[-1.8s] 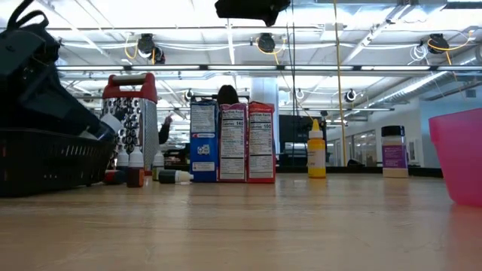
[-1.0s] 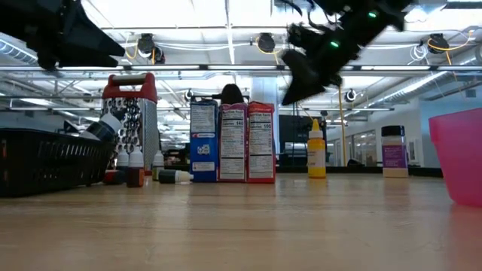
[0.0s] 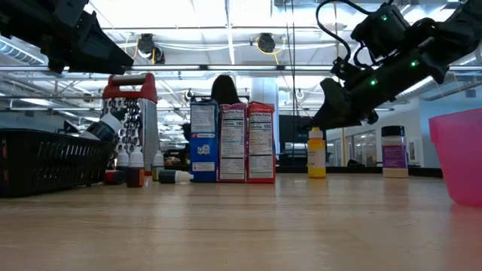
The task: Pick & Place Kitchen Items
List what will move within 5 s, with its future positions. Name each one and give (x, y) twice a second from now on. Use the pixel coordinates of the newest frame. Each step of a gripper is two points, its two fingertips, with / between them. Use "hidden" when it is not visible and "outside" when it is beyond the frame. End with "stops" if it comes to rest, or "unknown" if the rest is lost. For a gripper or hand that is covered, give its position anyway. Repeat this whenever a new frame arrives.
yellow squeeze bottle: (316, 152) (316, 152) (310, 145) (280, 69) (258, 34) (241, 25) (227, 17) (227, 18) (228, 19) (228, 21) (207, 25)
robot's left gripper: (127, 71)/(135, 62) (127, 71)/(135, 62) (127, 71)/(135, 62) (139, 54)/(144, 41) (169, 29)/(169, 8) (199, 33)/(199, 10) (222, 35)/(223, 13) (233, 26)/(234, 5) (234, 14)/(234, 9) (233, 16)/(234, 9) (216, 23)/(216, 17)
robot's right gripper: (311, 121)/(319, 123) (305, 129)/(314, 131) (301, 122)/(306, 123) (274, 32)/(277, 37) (246, 1)/(248, 10) outside/(224, 2) outside outside outside/(224, 0) outside/(225, 5) (227, 6)/(229, 16)

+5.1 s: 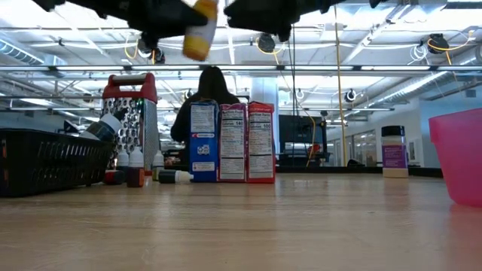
yellow squeeze bottle: (202, 26) (123, 36) (97, 65) (71, 95) (58, 116) (66, 125) (71, 131) stops
robot's left gripper: (206, 26)/(207, 21) (129, 38)/(129, 32) (81, 59)/(80, 53) (58, 104)/(60, 99) (66, 120)/(69, 116) (64, 125)/(74, 114) (80, 101)/(91, 90) (92, 98)/(105, 97) (96, 94)/(109, 92) (102, 92)/(114, 90) (104, 92)/(117, 89)
robot's right gripper: (230, 14)/(233, 23) (242, 14)/(245, 21) (242, 14)/(245, 21) (242, 14)/(245, 21) (242, 14)/(244, 21) (242, 15)/(245, 23) (243, 17)/(245, 24) (243, 14)/(244, 22) (225, 38)/(224, 47) (260, 69)/(263, 71) (277, 103)/(281, 103)

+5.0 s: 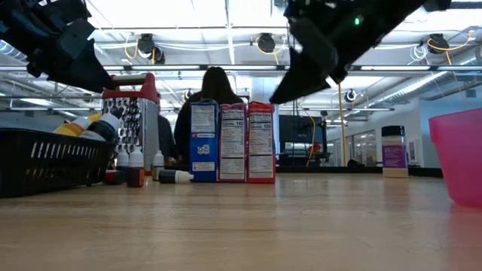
red cereal box: (261, 142) (261, 142) (261, 142) (258, 142) (257, 142) (261, 142) (261, 142) (261, 142) (261, 142) (283, 117) (318, 75)
robot's right gripper: (277, 103)/(281, 103) (276, 119)/(282, 118) (272, 125)/(278, 125) (268, 122)/(268, 122) (271, 120)/(271, 120) (283, 86)/(287, 89) (274, 93)/(284, 104) (268, 105)/(280, 117) (266, 108)/(273, 114) (270, 104)/(270, 104) (287, 64)/(287, 64)

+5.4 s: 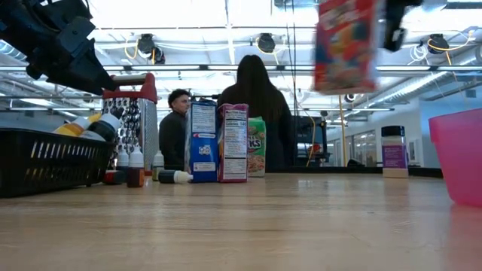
red cereal box: (346, 41) (480, 2) hidden hidden hidden hidden hidden hidden hidden hidden hidden
robot's right gripper: (354, 8)/(354, 8) outside outside outside outside outside outside outside (358, 1)/(356, 23) (273, 78)/(276, 86) (258, 115)/(263, 118)

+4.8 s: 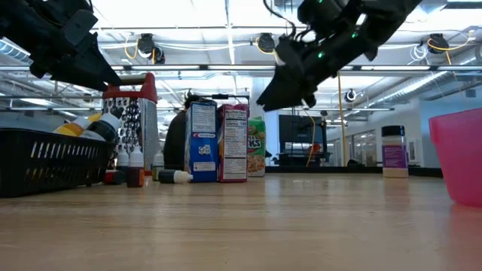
green cereal box: (247, 147) (247, 147) (245, 147) (243, 147) (239, 147) (233, 146) (237, 128) (268, 96) (330, 56) (434, 6) (468, 7)
robot's right gripper: (260, 102)/(265, 107) (263, 120)/(269, 121) (258, 129)/(265, 128) (254, 124)/(262, 124) (252, 128)/(259, 127) (249, 128)/(251, 128) (249, 109)/(249, 109) (274, 67)/(274, 67) (348, 30)/(348, 30) outside outside

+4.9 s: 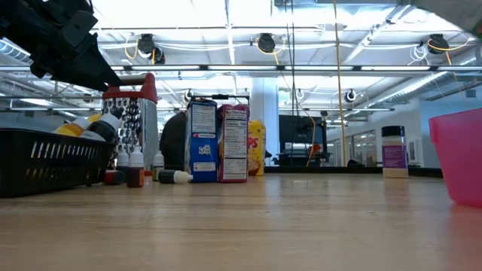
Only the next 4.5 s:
green cereal box: (467, 0) (471, 33) (476, 67) (479, 87) hidden hidden hidden hidden hidden hidden
robot's right gripper: outside outside outside outside outside (416, 23)/(411, 37) (302, 50)/(304, 57) (263, 103)/(268, 106) (264, 124)/(270, 125) (261, 130)/(269, 132)

